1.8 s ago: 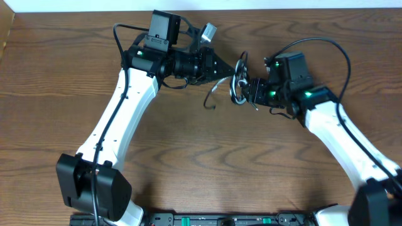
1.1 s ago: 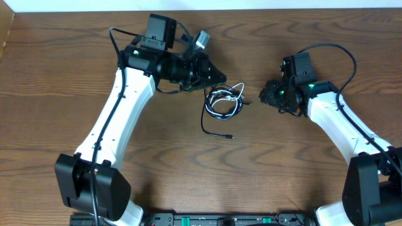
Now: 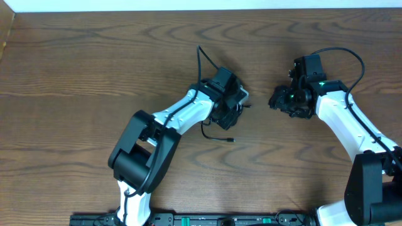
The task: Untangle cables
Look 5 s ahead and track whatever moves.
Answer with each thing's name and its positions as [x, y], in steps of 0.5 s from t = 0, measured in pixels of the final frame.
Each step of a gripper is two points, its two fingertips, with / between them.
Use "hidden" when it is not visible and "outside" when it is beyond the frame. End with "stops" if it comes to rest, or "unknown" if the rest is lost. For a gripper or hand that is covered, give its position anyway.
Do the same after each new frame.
black cable: [222, 112] [224, 111] [225, 107] [223, 103] [218, 102] [226, 109] [236, 116] [235, 120] [218, 120] [211, 120] [212, 120]
white cable: [226, 104] [227, 103] [226, 100] [223, 96] [219, 95] [227, 102] [237, 110] [235, 116] [217, 116] [209, 117] [210, 117]
robot's left gripper: [226, 117]/[234, 123] [227, 118]/[228, 119] [232, 105]/[233, 106] [224, 99]/[225, 99] [224, 99]/[225, 99] [228, 102]/[230, 102] [229, 103]/[230, 103] [215, 99]/[218, 100] [210, 103]/[222, 107] [188, 116]/[195, 114] [190, 123]/[194, 120]
robot's right gripper: [270, 102]/[285, 107] [262, 97]/[274, 100] [241, 85]/[250, 87] [240, 90]/[247, 92] [226, 91]/[236, 91] [237, 88]/[237, 88] [258, 109]/[258, 109] [278, 112]/[278, 112] [257, 102]/[268, 105] [256, 102]/[267, 105] [256, 105]/[268, 109]

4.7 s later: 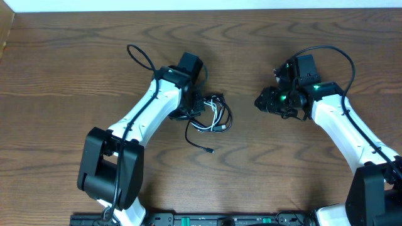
black cable: [211, 120] [213, 120] [215, 120] [215, 120] [215, 120] [215, 120] [216, 122] [235, 120] [227, 111] [220, 99] [221, 94]
white cable: [209, 117] [211, 117] [214, 117] [214, 117] [214, 117] [215, 117] [216, 120] [233, 117] [231, 107] [225, 95] [224, 88]
robot's left gripper: [189, 116]/[194, 114] [192, 126]/[196, 124] [205, 125]/[209, 123] [206, 127]/[210, 123] [205, 124]/[216, 116] [200, 135]/[211, 126] [202, 134]/[207, 129] [215, 119]/[216, 119] [224, 98]/[225, 97] [222, 91]/[223, 91] [225, 78]/[226, 77]
robot's right gripper: [256, 103]/[268, 106] [256, 105]/[268, 109] [256, 107]/[268, 110] [256, 108]/[269, 111] [256, 108]/[269, 112] [256, 109]/[270, 113] [256, 109]/[270, 113] [250, 101]/[259, 104] [242, 93]/[250, 95] [230, 104]/[237, 106] [220, 100]/[226, 103]

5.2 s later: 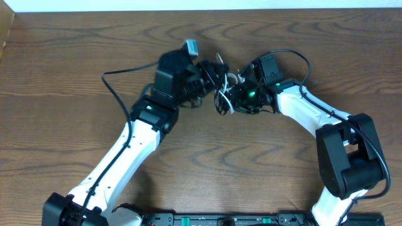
black cable: [224, 94] [231, 106] [239, 114] [242, 116] [242, 116] [242, 116] [242, 117] [242, 117] [217, 104] [209, 116] [209, 116]
white cable: [225, 87] [225, 102] [227, 114] [235, 117] [242, 116] [243, 116] [243, 115] [244, 114] [209, 113] [203, 123] [203, 123]
robot's left gripper: [225, 65]/[226, 65] [195, 45]/[195, 44] [186, 96]/[186, 95] [188, 103]/[199, 99] [223, 102]/[236, 101] [231, 111]/[243, 115] [237, 114]/[245, 118] [234, 109]/[235, 110] [196, 106]/[197, 106] [187, 129]/[188, 128] [185, 129]/[186, 129]
robot's right gripper: [221, 104]/[227, 106] [234, 117]/[240, 120] [254, 122]/[260, 124] [256, 105]/[269, 107] [266, 103]/[278, 107] [266, 104]/[280, 109] [265, 105]/[281, 109] [265, 105]/[281, 109] [265, 104]/[281, 109] [241, 88]/[256, 89] [221, 99]/[230, 94]

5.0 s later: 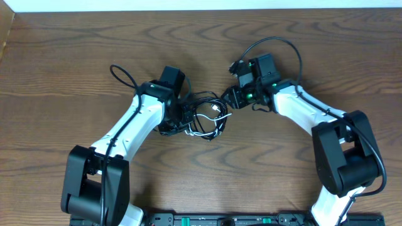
black cable: [209, 116] [210, 114] [212, 111] [235, 115] [238, 116] [240, 108] [243, 106] [245, 105] [248, 108] [250, 110] [253, 109]
white cable: [203, 123] [205, 122] [208, 119] [223, 114] [231, 114] [235, 108] [236, 106] [239, 105] [243, 108] [246, 109] [247, 107]
robot's left gripper: [185, 129]/[186, 129] [189, 130]/[190, 129] [190, 127]/[191, 126] [188, 111]/[204, 108] [205, 103]/[221, 102] [214, 104]/[233, 98] [229, 106]/[245, 102] [228, 107]/[229, 107] [231, 107]/[232, 107] [238, 107]/[238, 107] [239, 109]/[240, 108]
robot's right gripper: [222, 98]/[231, 94] [209, 106]/[216, 100] [227, 101]/[227, 101] [243, 103]/[243, 103] [241, 102]/[241, 102] [251, 90]/[251, 90] [250, 91]/[250, 91] [275, 87]/[275, 87] [279, 94]/[291, 94] [258, 99]/[268, 95] [266, 99]/[276, 97]

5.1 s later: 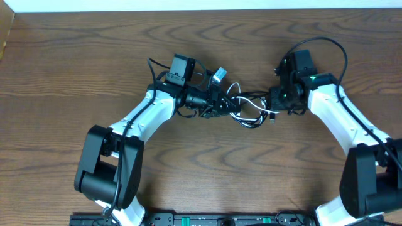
black cable: [253, 109] [257, 109] [249, 111] [237, 118] [236, 120] [236, 120] [236, 114] [239, 105] [242, 101] stops
white cable: [247, 107] [245, 107] [237, 110] [230, 120] [230, 120] [229, 119] [230, 116] [232, 107] [236, 106] [239, 110] [241, 110]
robot's left gripper: [240, 110]/[240, 109] [231, 101]/[231, 101] [209, 111]/[210, 111] [214, 120]/[222, 119] [195, 106]/[206, 101] [200, 102]/[211, 99] [208, 108]/[221, 107] [212, 109]/[225, 108] [223, 111]/[236, 112] [235, 113]/[251, 118] [236, 107]/[246, 110]
robot's right gripper: [270, 102]/[283, 103] [280, 112]/[290, 115] [288, 114]/[290, 115] [270, 104]/[276, 105] [245, 103]/[258, 100] [252, 106]/[259, 104] [257, 105]/[258, 105] [249, 101]/[249, 101] [255, 94]/[255, 94] [254, 96]/[254, 96] [254, 99]/[254, 99]

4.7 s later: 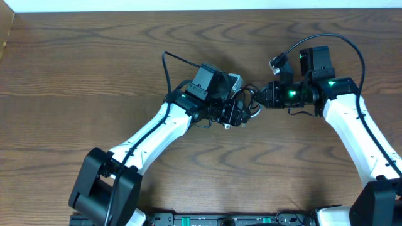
black cable: [244, 103] [244, 103] [255, 106] [264, 113] [276, 128] [279, 131] [279, 131] [278, 135] [276, 134] [271, 132] [265, 131]
white cable: [240, 110] [242, 110] [249, 115] [251, 115] [263, 128] [266, 131] [266, 131] [265, 137] [261, 134] [256, 130] [251, 128]
robot's left gripper: [233, 110]/[250, 115] [240, 108]/[246, 110] [237, 107]/[238, 107] [232, 102]/[233, 102] [221, 87]/[222, 88] [217, 94]/[226, 97] [194, 88]/[206, 87] [194, 90]/[206, 88] [193, 91]/[206, 90] [195, 92]/[207, 90] [211, 98]/[228, 97]
robot's right gripper: [254, 98]/[254, 98] [254, 99]/[254, 99] [276, 105]/[276, 105] [298, 117]/[298, 117] [301, 127]/[307, 130] [272, 115]/[291, 117] [264, 139]/[271, 136] [266, 145]/[271, 143] [261, 147]/[261, 147] [248, 99]/[248, 99] [267, 90]/[267, 90]

